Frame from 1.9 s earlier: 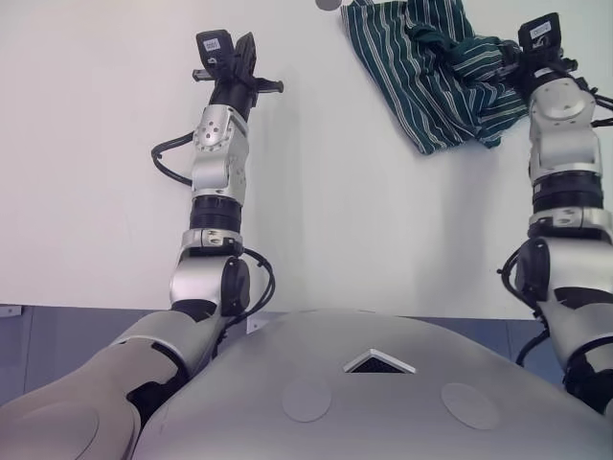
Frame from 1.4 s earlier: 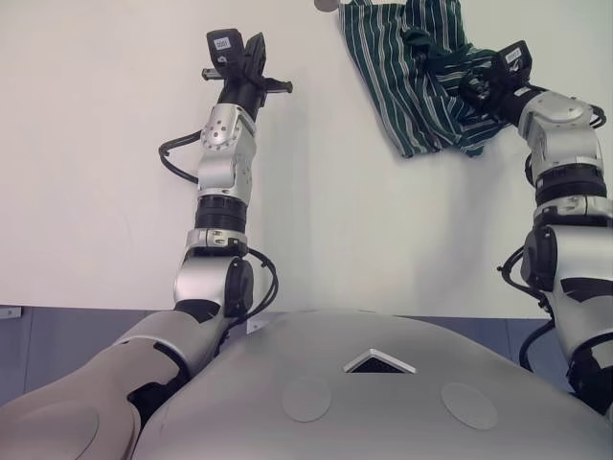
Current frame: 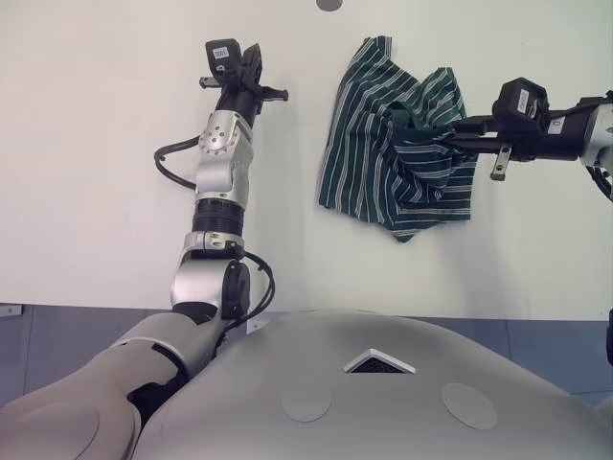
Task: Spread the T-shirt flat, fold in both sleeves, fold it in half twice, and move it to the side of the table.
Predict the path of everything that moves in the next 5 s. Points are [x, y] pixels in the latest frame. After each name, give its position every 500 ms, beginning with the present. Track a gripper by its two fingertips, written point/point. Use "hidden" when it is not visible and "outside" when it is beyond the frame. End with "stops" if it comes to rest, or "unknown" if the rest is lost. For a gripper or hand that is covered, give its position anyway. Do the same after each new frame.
green striped T-shirt: [397, 149] [402, 119] [397, 100] [389, 101] [386, 98] [375, 47] [352, 13] [342, 103] [342, 171] stops
left gripper: [256, 43]/[259, 44] [283, 16]/[293, 17] [318, 20]/[329, 26] [342, 61]/[346, 71] [339, 65]/[341, 72] outside outside [250, 248]/[249, 254] [259, 209]/[258, 215] [273, 144]/[273, 149] [285, 86]/[286, 91]
right gripper: [438, 140]/[440, 134] outside outside outside [462, 0]/[464, 0] outside outside [433, 255]/[432, 249] [426, 232]/[426, 226] [415, 193]/[415, 188] [409, 143]/[410, 138]

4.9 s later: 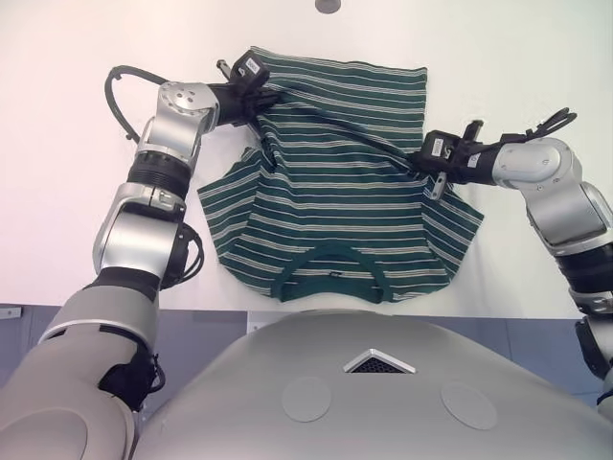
green striped T-shirt: [340, 185] [361, 143] [393, 120] [406, 120] [394, 122] [369, 128] [368, 128] [363, 125] [361, 125] [362, 123] [347, 139]
left gripper: [284, 92]/[285, 97] [270, 86]/[270, 91] [259, 119]/[259, 124] [281, 144]/[283, 150] [277, 133]/[279, 138] [299, 135]/[300, 140] [289, 127]/[292, 134] [276, 138]/[277, 146] [245, 172]/[247, 196] [269, 192]/[268, 205] [270, 202]/[270, 208]
right gripper: [406, 162]/[407, 157] [429, 90]/[431, 85] [451, 69]/[455, 65] [460, 65]/[464, 61] [489, 51]/[494, 46] [500, 143]/[503, 137] [464, 196]/[465, 191] [426, 175]/[427, 168] [428, 211]/[432, 194] [409, 237]/[410, 228] [407, 196]/[408, 191]

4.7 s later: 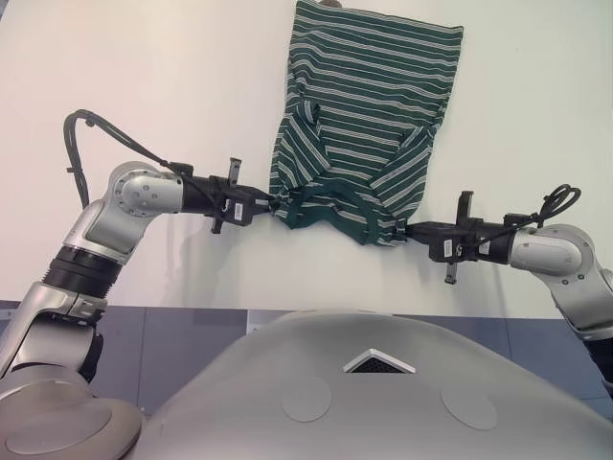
green striped T-shirt: [362, 123] [337, 150] [340, 122] [342, 100] [340, 103] [332, 110] [326, 116] [326, 115] [334, 104] [333, 95] [403, 106]
left gripper: [278, 198]/[277, 204] [265, 204]/[265, 210] [259, 117]/[261, 123] [271, 65]/[273, 71] [331, 135]/[331, 139] [278, 132]/[280, 145] [240, 135]/[244, 153] [269, 164]/[270, 172] [286, 81]/[287, 86] [259, 12]/[268, 13] [242, 4]/[251, 4]
right gripper: [402, 232]/[402, 227] [411, 172]/[412, 168] [417, 111]/[419, 106] [419, 62]/[422, 57] [403, 70]/[405, 65] [393, 136]/[395, 122] [383, 187]/[384, 168] [371, 180]/[371, 172] [389, 108]/[390, 102] [415, 84]/[416, 78] outside

